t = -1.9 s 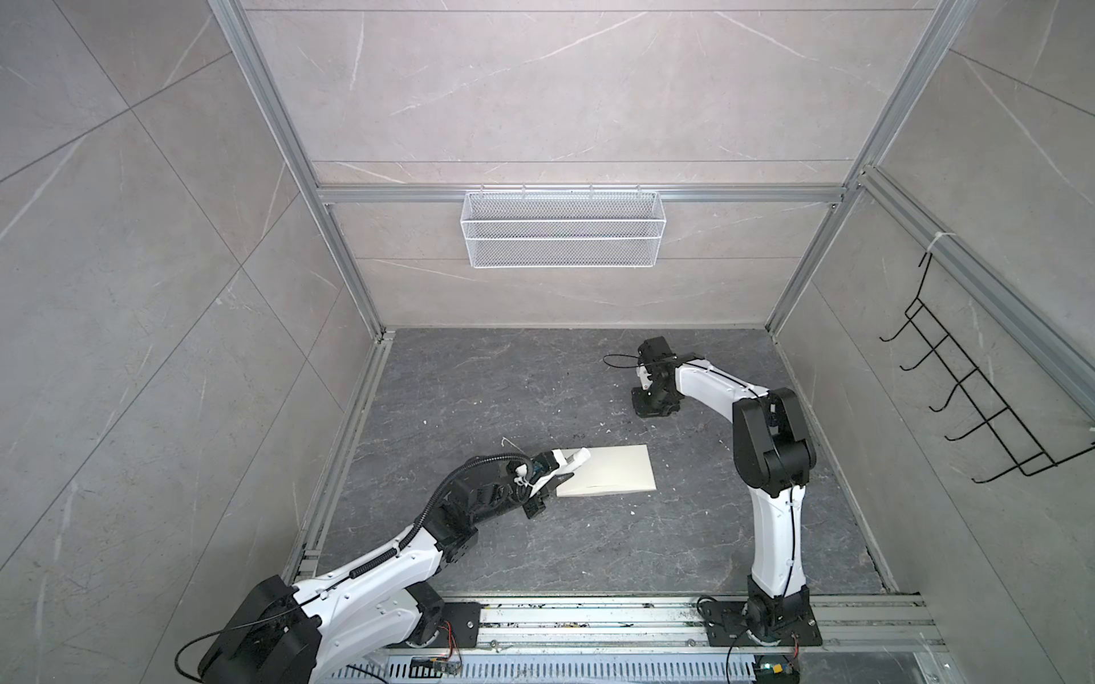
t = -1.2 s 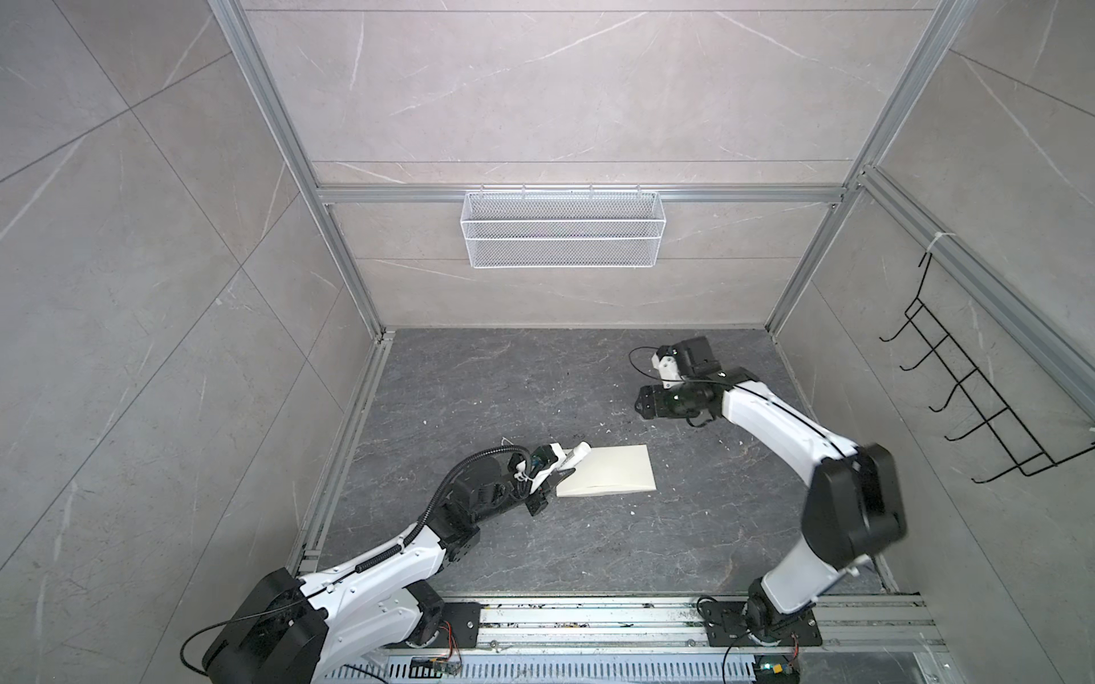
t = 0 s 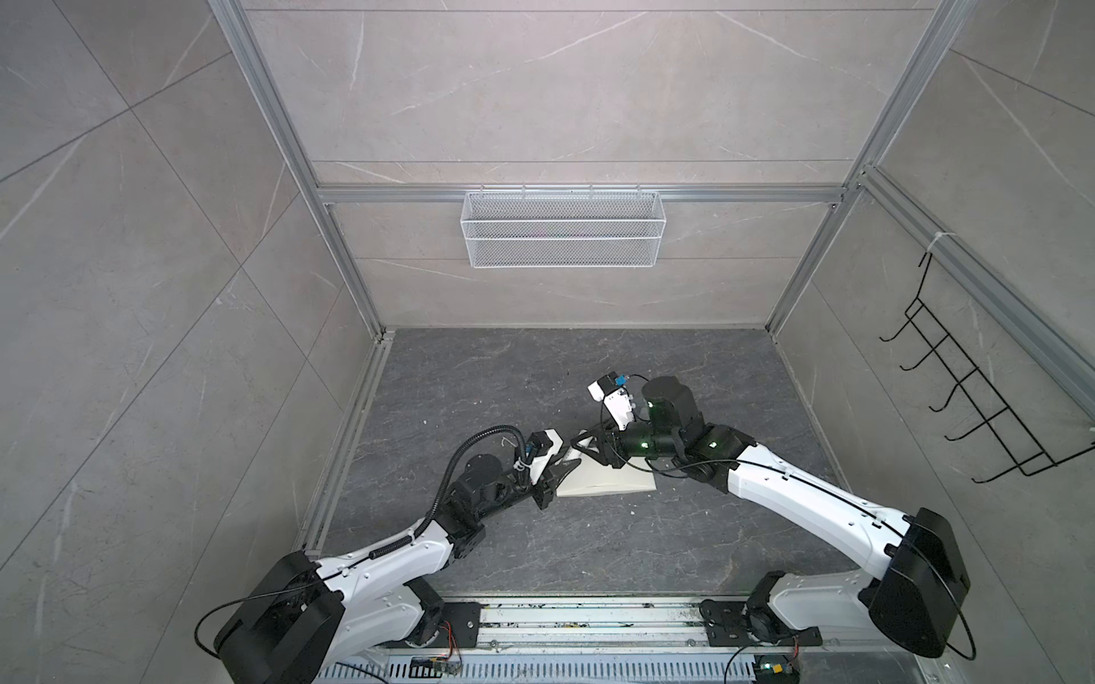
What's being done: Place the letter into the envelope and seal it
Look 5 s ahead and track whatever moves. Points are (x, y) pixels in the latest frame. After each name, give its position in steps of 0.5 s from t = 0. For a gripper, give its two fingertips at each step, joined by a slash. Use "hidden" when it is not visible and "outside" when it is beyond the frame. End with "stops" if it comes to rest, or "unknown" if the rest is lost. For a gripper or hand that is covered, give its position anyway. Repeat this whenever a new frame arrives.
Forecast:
white glue stick: (575, 450) (576, 457) (587, 468) (587, 465) (589, 463) (585, 451) (581, 439) (577, 427) (570, 419) stops
robot's left gripper: (572, 451)/(579, 460) (569, 443)/(588, 472) (579, 451)/(589, 484) (587, 461)/(592, 485) (589, 462)/(594, 479) (591, 463)/(594, 477) (592, 459)/(595, 468) (585, 429)/(593, 431) (573, 417)/(580, 415) stops
robot's right gripper: (571, 443)/(579, 437) (577, 441)/(582, 435) (584, 460)/(588, 453) (583, 464)/(586, 456) (580, 461)/(582, 453) (578, 463)/(581, 455) (576, 461)/(585, 438) (591, 457)/(614, 428) (579, 441)/(599, 421) (575, 439)/(587, 426) (572, 439)/(584, 427)

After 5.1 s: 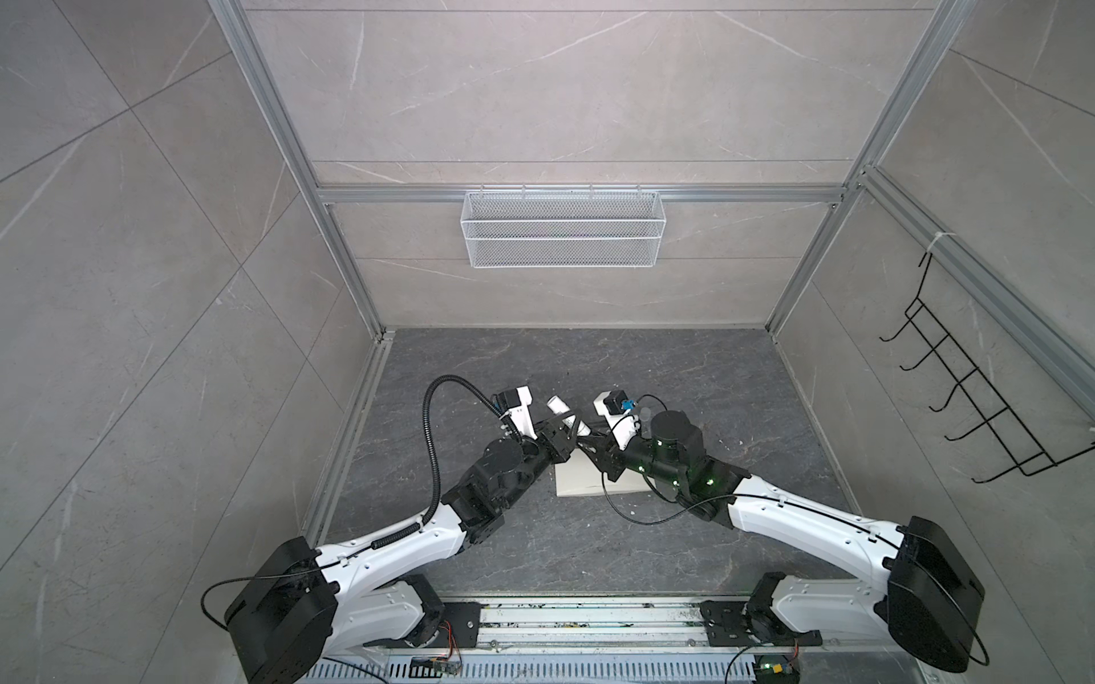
robot's left gripper: (573, 413)/(580, 411) (575, 416)/(582, 414) (590, 414)/(596, 417) (596, 416)/(601, 421) (582, 404)/(588, 405) (583, 403)/(589, 402) (584, 403)/(589, 402) (584, 402)/(589, 402) (586, 400)/(591, 400) (590, 396)/(595, 400) (595, 403)/(599, 405)
robot's right gripper: (573, 439)/(584, 427) (575, 438)/(581, 431) (586, 439)/(590, 432) (593, 446)/(593, 439) (599, 447)/(621, 420) (580, 442)/(598, 422) (581, 431)/(597, 416) (586, 425)/(593, 417) (588, 421)/(595, 413) (594, 417)/(594, 410) (596, 436)/(608, 405)

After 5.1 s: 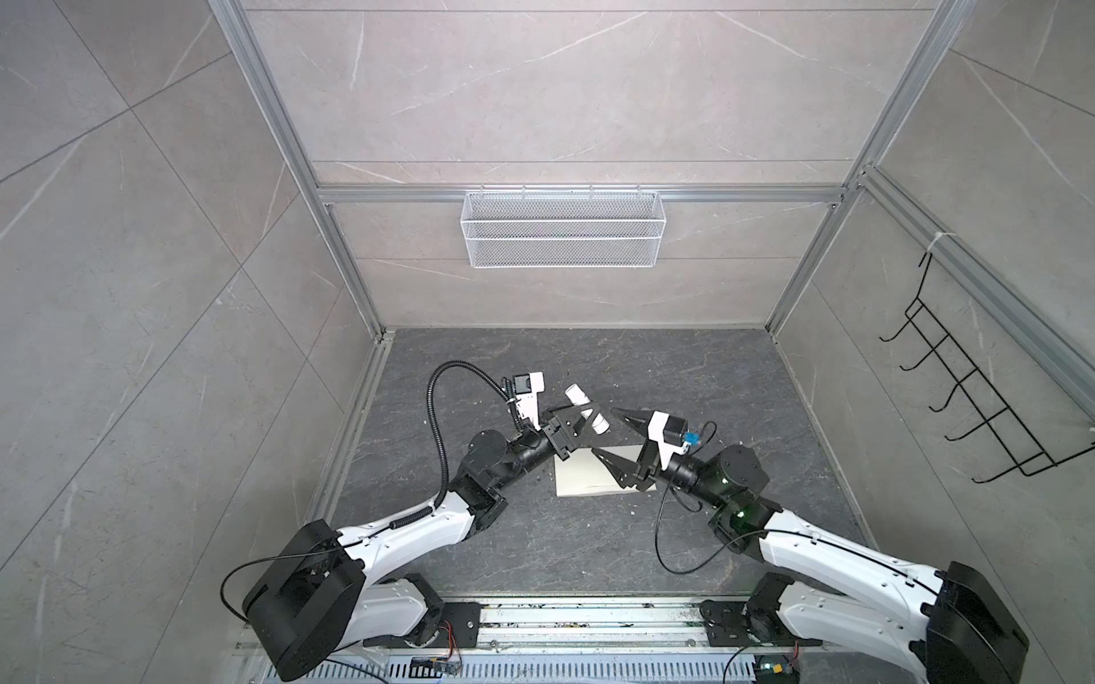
robot's right gripper: (593, 447)/(611, 410) (587, 437)/(603, 418) (597, 424)/(598, 423) (585, 440)/(602, 418) (586, 436)/(601, 420) (588, 428)/(601, 416) (589, 425)/(597, 417) (591, 423)/(597, 415) (588, 417)/(587, 411) (583, 442)/(601, 410) (579, 430)/(594, 415)

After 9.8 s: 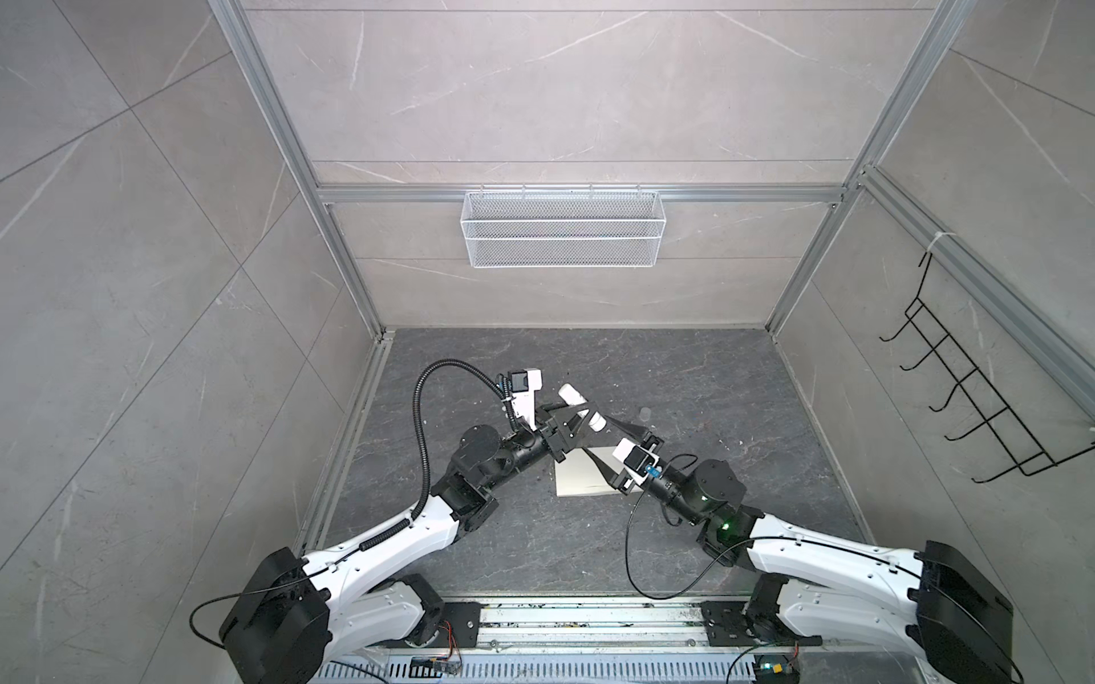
robot's right gripper: (583, 446)/(604, 418) (590, 429)/(607, 413) (592, 427)/(602, 418) (594, 423)/(601, 415) (592, 412)/(593, 407) (596, 416)/(606, 394) (585, 442)/(608, 416) (592, 431)/(611, 414) (587, 430)/(601, 416) (590, 425)/(599, 417) (592, 415)/(595, 408)

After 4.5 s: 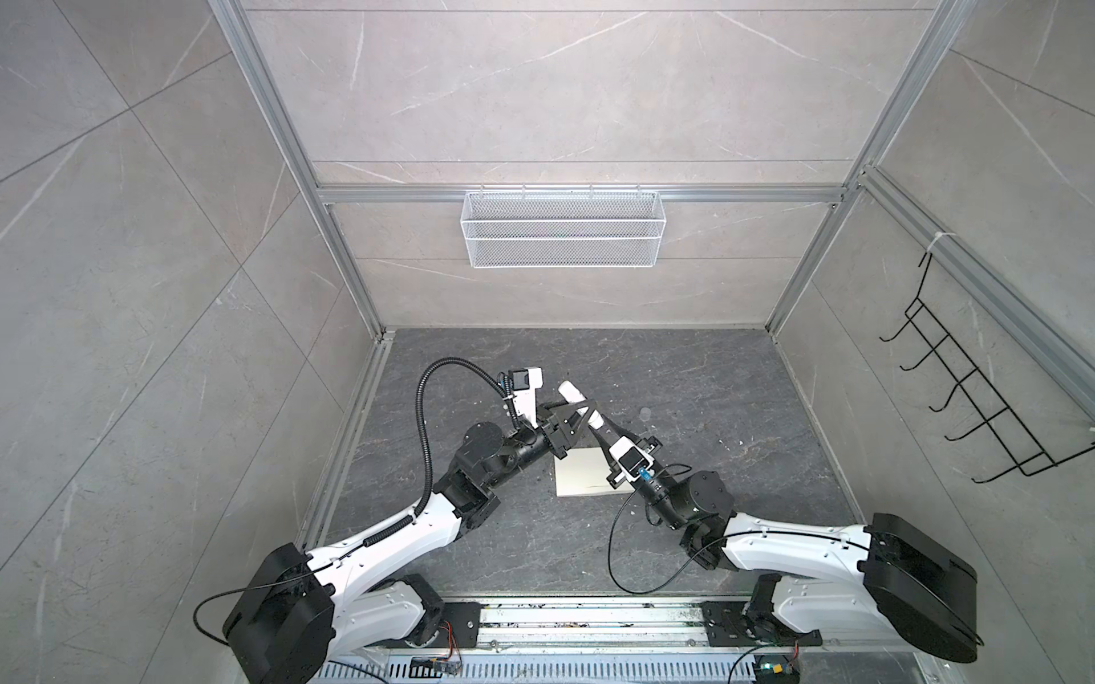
white glue stick: (580, 405) (579, 404) (577, 403) (576, 403) (576, 405) (576, 405) (575, 404) (574, 402) (583, 398) (607, 388) (633, 415)
robot's left gripper: (590, 401)/(595, 404) (588, 393)/(593, 397) (587, 397)/(593, 399) (582, 398)/(587, 395) (582, 404)/(587, 400) (584, 405)/(589, 401) (584, 404)/(589, 401) (582, 403)/(587, 399) (581, 404)/(590, 399) (554, 401)/(580, 410) (555, 418)/(583, 437)
robot's right gripper: (590, 425)/(599, 417) (592, 415)/(595, 408) (590, 416)/(598, 396) (583, 441)/(608, 412) (584, 432)/(604, 412) (578, 423)/(594, 407) (576, 417)/(590, 404) (575, 413)/(585, 405) (579, 412)/(589, 403) (609, 397)/(619, 388) (634, 432)/(643, 425)

